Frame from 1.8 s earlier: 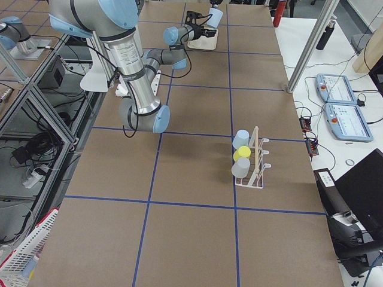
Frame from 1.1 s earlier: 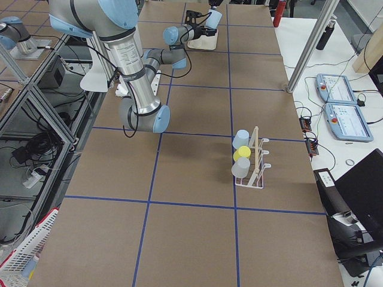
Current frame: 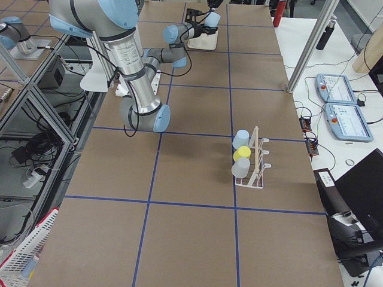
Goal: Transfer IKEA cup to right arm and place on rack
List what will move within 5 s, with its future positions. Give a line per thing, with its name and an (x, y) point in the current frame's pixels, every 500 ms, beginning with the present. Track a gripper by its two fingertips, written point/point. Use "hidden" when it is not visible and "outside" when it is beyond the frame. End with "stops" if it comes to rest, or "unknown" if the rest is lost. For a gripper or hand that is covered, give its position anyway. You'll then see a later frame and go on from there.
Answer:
light blue cup: (212, 21) (212, 20) (212, 21) (212, 22) (213, 24) (224, 36) (235, 48) (248, 61) (260, 74) (268, 95) (274, 118)
robot's left gripper: (210, 15)/(210, 15) (209, 16)/(209, 16) (208, 17)/(210, 17) (207, 13)/(214, 13) (212, 10)/(220, 9) (219, 16)/(224, 15) (222, 17)/(223, 19) (224, 11)/(223, 14) (222, 10)/(220, 13) stops
robot's right gripper: (205, 25)/(216, 28) (208, 25)/(218, 28) (209, 26)/(217, 28) (208, 27)/(216, 30) (211, 30)/(219, 33) (218, 39)/(225, 42) (228, 53)/(236, 55) (239, 67)/(250, 66) (256, 80)/(268, 74) (270, 95)/(281, 86) (278, 126)/(288, 117)

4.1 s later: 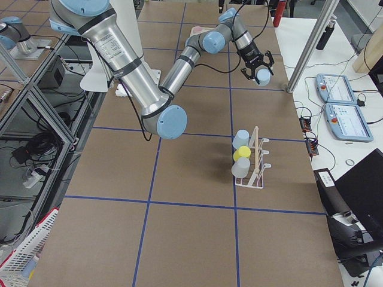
light blue cup: (262, 76) (269, 98) (275, 121) (279, 135) (278, 141) (278, 146) (278, 147) (277, 148) (276, 149) (274, 149) (272, 149)
robot's right gripper: (258, 82)/(270, 75) (271, 99)/(282, 90) (279, 130)/(289, 121) (279, 146)/(289, 137) (277, 150)/(287, 141) (280, 151)/(289, 143) (279, 152)/(289, 143) (279, 152)/(289, 143) (277, 153)/(287, 144) (275, 153)/(285, 144) (274, 154)/(283, 145)

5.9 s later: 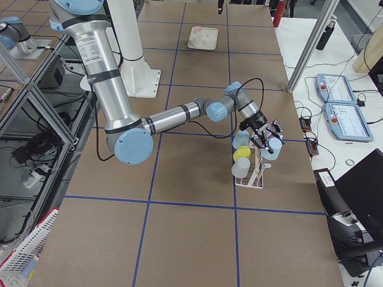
light blue cup: (271, 149) (271, 149) (269, 152) (267, 155) stops
robot's left gripper: (221, 11)/(219, 14) (221, 12)/(219, 14) (221, 12)/(220, 14) (221, 12)/(220, 14) (221, 12)/(220, 14) (221, 11)/(220, 14) (222, 7)/(219, 12) (220, 5)/(217, 11) (213, 10)/(210, 16) (206, 15)/(202, 21) (203, 20)/(200, 25)
robot's right gripper: (273, 153)/(282, 144) (272, 153)/(281, 145) (271, 153)/(281, 144) (271, 152)/(281, 143) (269, 149)/(282, 138) (265, 139)/(279, 126) (253, 125)/(270, 117) (243, 102)/(257, 104) (231, 93)/(242, 100) (220, 88)/(230, 96) (218, 86)/(229, 95)

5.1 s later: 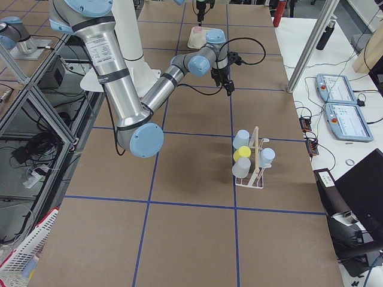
pink cup: (197, 32) (197, 32) (201, 29) (205, 25) (209, 22) (218, 21) (226, 20) (224, 21) (222, 21) (220, 22) (218, 23)
robot's left gripper: (202, 20)/(200, 26) (200, 24)/(198, 28) (199, 27)/(198, 28) (199, 26)/(199, 26) (208, 16)/(208, 16) (218, 16)/(218, 16) (223, 15)/(223, 15) (221, 15)/(221, 15) (218, 16)/(218, 16) (218, 16)/(218, 16) (215, 19)/(215, 19)
robot's right gripper: (218, 86)/(229, 95) (218, 87)/(228, 95) (217, 87)/(227, 95) (217, 86)/(227, 95) (216, 83)/(227, 91) (219, 71)/(231, 78) (219, 56)/(231, 63) (215, 44)/(227, 49) (214, 39)/(225, 44) (209, 36)/(221, 40) (209, 31)/(221, 34)

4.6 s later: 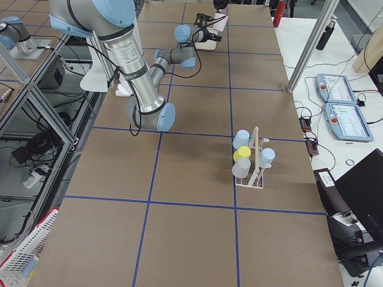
pink cup: (220, 22) (218, 24) (216, 25) (215, 26) (215, 27) (217, 29) (228, 38) (239, 47) (249, 60) (259, 77) (267, 93)
robot's left gripper: (217, 17)/(217, 17) (214, 20)/(214, 20) (213, 21)/(213, 21) (213, 21)/(213, 21) (211, 21)/(214, 21) (211, 17)/(219, 16) (216, 14)/(223, 12) (220, 16)/(224, 14) (221, 17)/(221, 17) stops
robot's right gripper: (209, 34)/(221, 38) (209, 30)/(221, 34) (208, 31)/(220, 33) (208, 32)/(219, 34) (209, 32)/(218, 34) (210, 33)/(218, 35) (216, 39)/(224, 40) (229, 51)/(238, 51) (242, 67)/(254, 65) (254, 85)/(267, 79) (268, 101)/(279, 93)

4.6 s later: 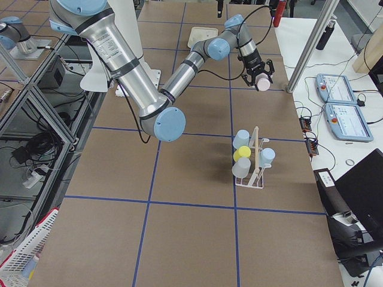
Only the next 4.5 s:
pink cup: (262, 82) (269, 97) (275, 112) (274, 122) (273, 132) (271, 137) (268, 140) (265, 143) stops
robot's right gripper: (258, 90)/(270, 83) (270, 105)/(281, 96) (276, 118)/(285, 110) (277, 134)/(286, 125) (275, 137)/(283, 129) (273, 139)/(281, 131) (271, 140)/(279, 133) (267, 141)/(278, 130) (267, 134)/(279, 123) (261, 125)/(276, 113)

